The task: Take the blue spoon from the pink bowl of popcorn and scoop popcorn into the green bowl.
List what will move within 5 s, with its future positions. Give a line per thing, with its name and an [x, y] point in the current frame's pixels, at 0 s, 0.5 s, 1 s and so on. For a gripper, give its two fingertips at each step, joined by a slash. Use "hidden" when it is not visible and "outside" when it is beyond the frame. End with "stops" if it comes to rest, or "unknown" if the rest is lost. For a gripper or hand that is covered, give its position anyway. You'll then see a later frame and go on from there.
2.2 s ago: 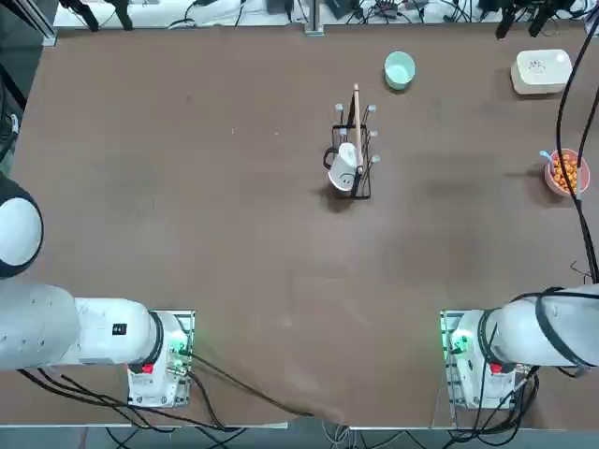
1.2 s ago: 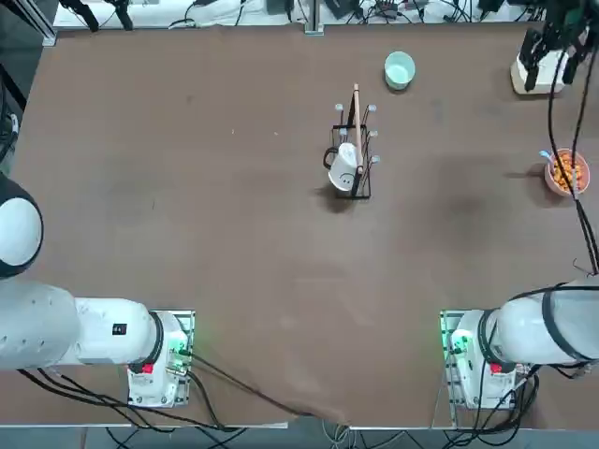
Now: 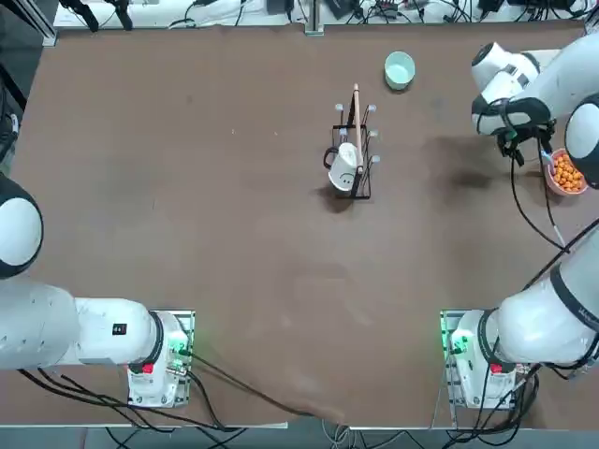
right gripper: [520, 166]/[549, 153] [531, 163]/[557, 148] [530, 165]/[550, 152] [534, 164]/[553, 152] [539, 162]/[551, 154] [541, 163]/[550, 156] [545, 161]/[551, 156] stops

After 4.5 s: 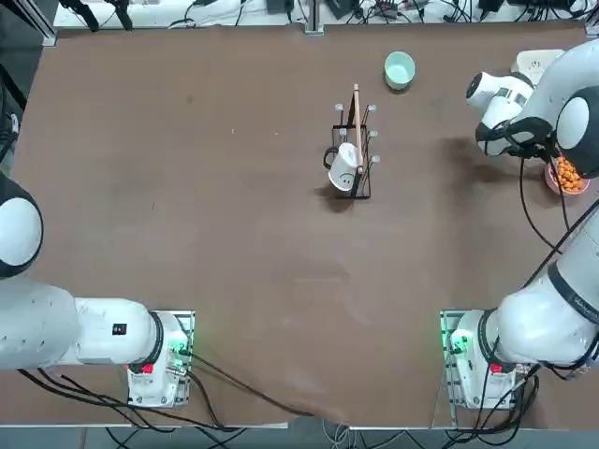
blue spoon: [554, 164] [554, 164] [554, 164] hidden hidden hidden hidden hidden hidden hidden [490, 33]
right gripper: [548, 160]/[552, 156] [547, 159]/[551, 155] [546, 157]/[549, 153] [541, 155]/[545, 151] [537, 152]/[540, 148] [533, 146]/[536, 142] [527, 127]/[530, 123] [516, 102]/[519, 98] [502, 76]/[504, 72] [489, 52]/[491, 48] [482, 35]/[483, 31]

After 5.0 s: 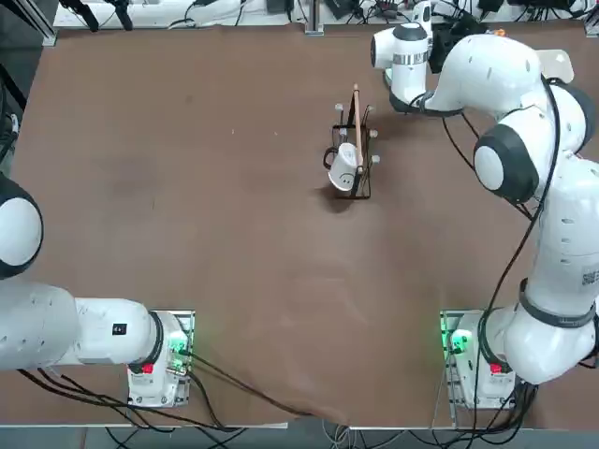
blue spoon: [490, 33] [463, 32] [438, 34] [424, 42] [414, 49] [407, 52] hidden hidden hidden hidden hidden
orange popcorn piece: [502, 32] [472, 31] [446, 33] [432, 42] [421, 49] [412, 51] hidden hidden hidden [395, 66] [395, 66]
orange popcorn piece: [498, 34] [468, 33] [443, 35] [430, 43] [419, 51] [411, 54] hidden hidden hidden [407, 75] [407, 75]
right gripper: [482, 35]/[483, 31] [456, 34]/[457, 30] [432, 34]/[433, 31] [420, 41]/[421, 37] [409, 46]/[412, 42] [402, 50]/[405, 47] [399, 56]/[402, 53] [402, 58]/[406, 55] [408, 55]/[412, 52] [433, 49]/[437, 47] [455, 54]/[459, 51]

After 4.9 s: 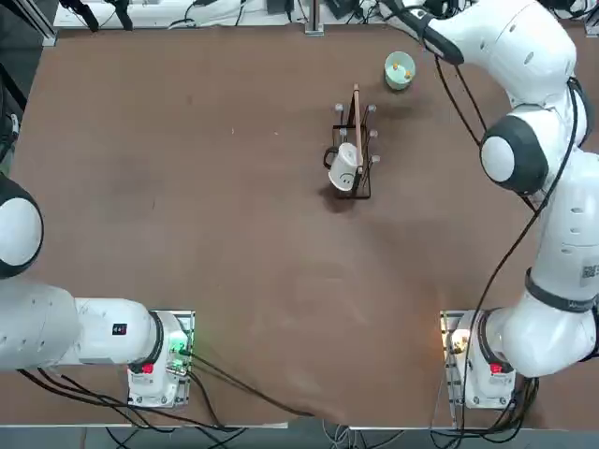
blue spoon: hidden [468, 73] [505, 84] [531, 100] [548, 116] [557, 137] [567, 159] [566, 165] [557, 167] [554, 173] [554, 173]
right gripper: [452, 51]/[456, 49] [464, 61]/[468, 58] [501, 75]/[504, 72] [526, 90]/[531, 87] [545, 105]/[549, 103] [555, 127]/[561, 124] [564, 149]/[570, 147] [559, 155]/[576, 150] [546, 152]/[578, 145] [538, 139]/[573, 135] [528, 111]/[561, 115]

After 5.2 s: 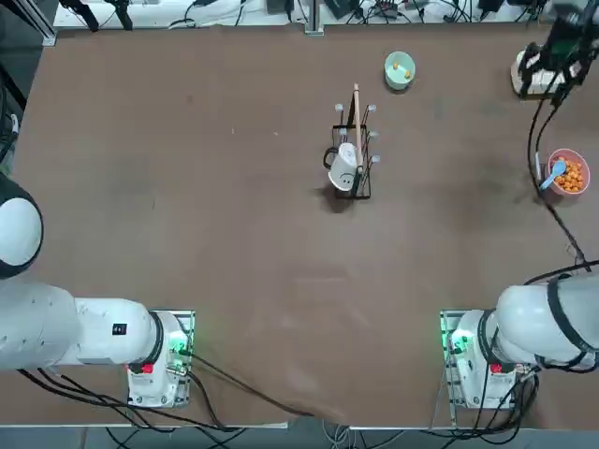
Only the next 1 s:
right gripper: [522, 97]/[555, 105] [524, 61]/[558, 66] [497, 33]/[531, 30]

